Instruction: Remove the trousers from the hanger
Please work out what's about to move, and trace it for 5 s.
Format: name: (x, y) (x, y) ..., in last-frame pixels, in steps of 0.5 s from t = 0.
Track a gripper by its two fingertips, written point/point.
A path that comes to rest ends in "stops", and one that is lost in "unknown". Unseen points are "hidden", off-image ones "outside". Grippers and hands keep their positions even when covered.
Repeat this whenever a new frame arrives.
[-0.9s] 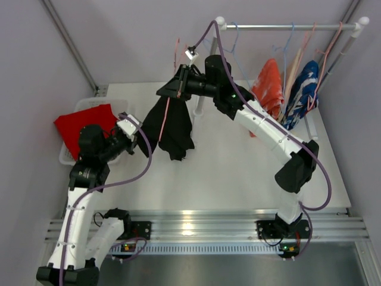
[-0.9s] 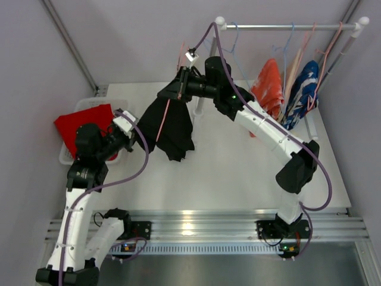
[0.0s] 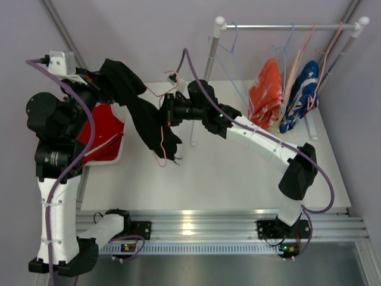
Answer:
black trousers: (142, 109) (114, 85) (79, 74) (75, 80) (52, 66) (59, 72) (100, 100) (100, 112) (98, 115) stops
pink wire hanger: (153, 111) (159, 123) (164, 131) (166, 129) (169, 123) (170, 125) (176, 131) (181, 127) (193, 128) (222, 132) (261, 128)
robot's left gripper: (115, 69)/(115, 69) (73, 32)/(73, 32) (17, 6)/(17, 6) (44, 27)/(44, 27) (22, 20)/(22, 20) (30, 25)/(31, 25) (70, 65)/(70, 65) (80, 102)/(80, 102) (84, 143)/(100, 144) (71, 111)/(98, 113) (78, 112)/(105, 115)
robot's right gripper: (149, 123)/(149, 123) (156, 133)/(156, 133) (161, 142)/(161, 142) (165, 140)/(165, 140) (168, 135)/(168, 135) (168, 136)/(168, 136) (175, 141)/(175, 141) (180, 139)/(180, 139) (191, 141)/(191, 141) (222, 150)/(222, 150) (251, 140)/(251, 140)

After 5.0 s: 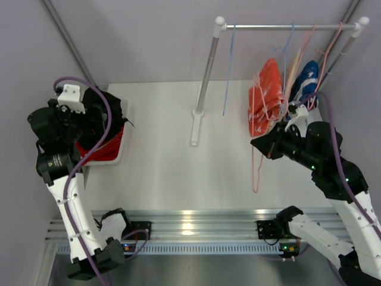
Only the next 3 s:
pink wire hanger: (261, 128) (260, 87) (257, 66) (256, 66) (255, 71) stops
robot's left gripper: (78, 112)/(105, 115) (83, 110)/(109, 113) (85, 114)/(111, 117) (87, 117)/(113, 119) (90, 117)/(115, 120) (112, 97)/(132, 101) (134, 115)/(156, 119)
robot's right gripper: (251, 140)/(251, 140) (252, 92)/(252, 92) (248, 68)/(248, 68) (247, 71)/(248, 71) (242, 76)/(259, 80) (260, 97)/(281, 96) (261, 122)/(282, 118)

